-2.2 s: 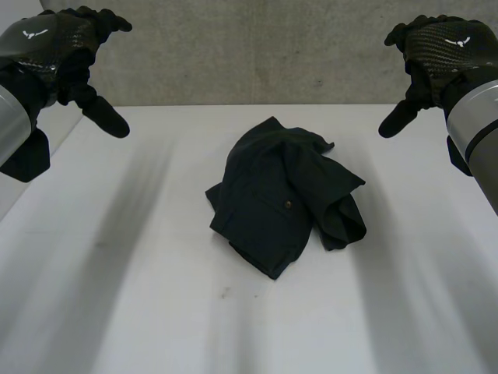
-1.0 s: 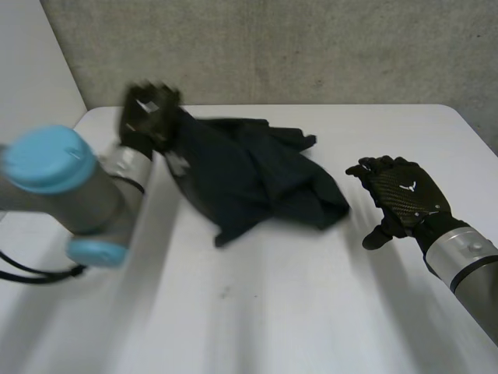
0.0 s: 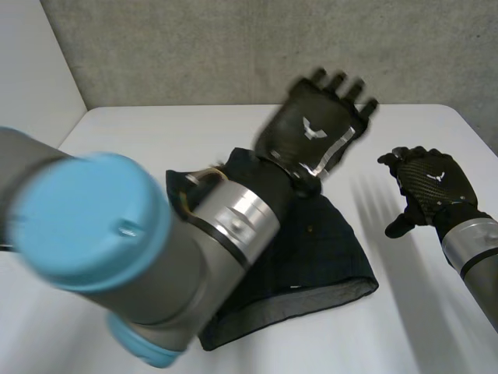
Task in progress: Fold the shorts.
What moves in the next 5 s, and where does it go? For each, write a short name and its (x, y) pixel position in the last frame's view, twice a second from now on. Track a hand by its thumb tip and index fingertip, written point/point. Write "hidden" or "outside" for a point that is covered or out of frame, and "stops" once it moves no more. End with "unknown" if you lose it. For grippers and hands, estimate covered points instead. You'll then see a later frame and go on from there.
dark shorts: (261, 249) (261, 249) (280, 218) (295, 216) (301, 210) (309, 206) (362, 220) (355, 230) (351, 226) (305, 143) (265, 141)
left robot hand: (315, 189)/(373, 104) (187, 213)/(213, 133) (172, 224)/(191, 146) (184, 227)/(206, 162) (192, 219)/(215, 168) (190, 184)/(208, 144) (185, 150)/(197, 104) (231, 258)/(245, 207) (235, 253)/(246, 220) (193, 107)/(199, 90) (179, 102)/(186, 76)
right robot hand: (389, 233)/(380, 161) (356, 263)/(336, 221) (398, 163)/(393, 144) (368, 241)/(353, 195) (356, 266)/(336, 212) (369, 198)/(352, 162) (374, 118)/(357, 85) (375, 183)/(354, 126) (369, 205)/(348, 176) outside (361, 170)/(341, 129)

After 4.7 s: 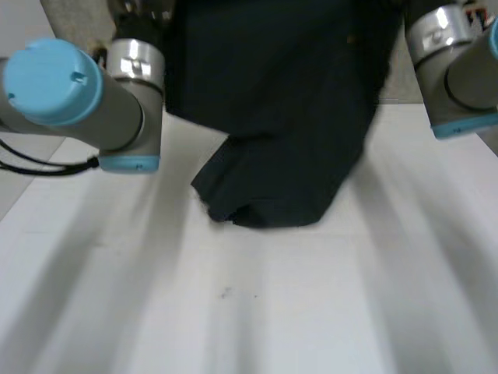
dark shorts: (276, 90) (257, 175) (251, 177) (235, 175) (265, 193) (261, 66) (264, 138) (267, 210) (267, 255) (263, 259) (260, 260)
left robot hand: (167, 16)/(170, 4) (187, 160)/(197, 125) (198, 171)/(215, 132) (185, 140)/(198, 105) (162, 134)/(173, 101) outside outside outside (162, 315)/(177, 281) (177, 246)/(191, 213) (188, 204)/(200, 175)
right robot hand: outside (361, 170)/(341, 129) (344, 222)/(327, 157) (345, 142)/(327, 121) (356, 139)/(336, 117) outside outside outside (362, 328)/(347, 305) (360, 319)/(346, 298) (360, 312)/(345, 292)

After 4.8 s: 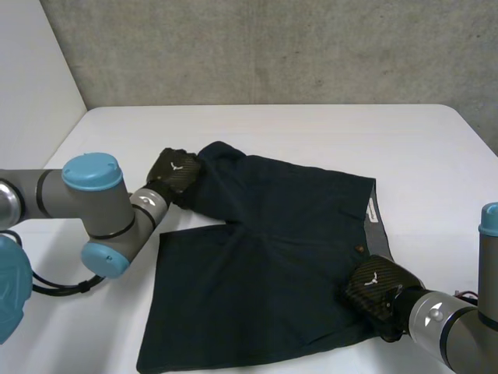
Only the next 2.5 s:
dark shorts: (261, 261) (260, 260) (259, 259) (259, 254) (264, 248) (268, 244)
left robot hand: (187, 204)/(200, 173) (191, 203)/(199, 178) (191, 202)/(196, 159) (174, 312)/(198, 245) (181, 337)/(200, 288) (189, 335)/(201, 302)
right robot hand: (360, 313)/(345, 293) (360, 310)/(345, 290) (359, 303)/(345, 282) (357, 280)/(343, 258) (362, 269)/(348, 244) (366, 264)/(352, 238)

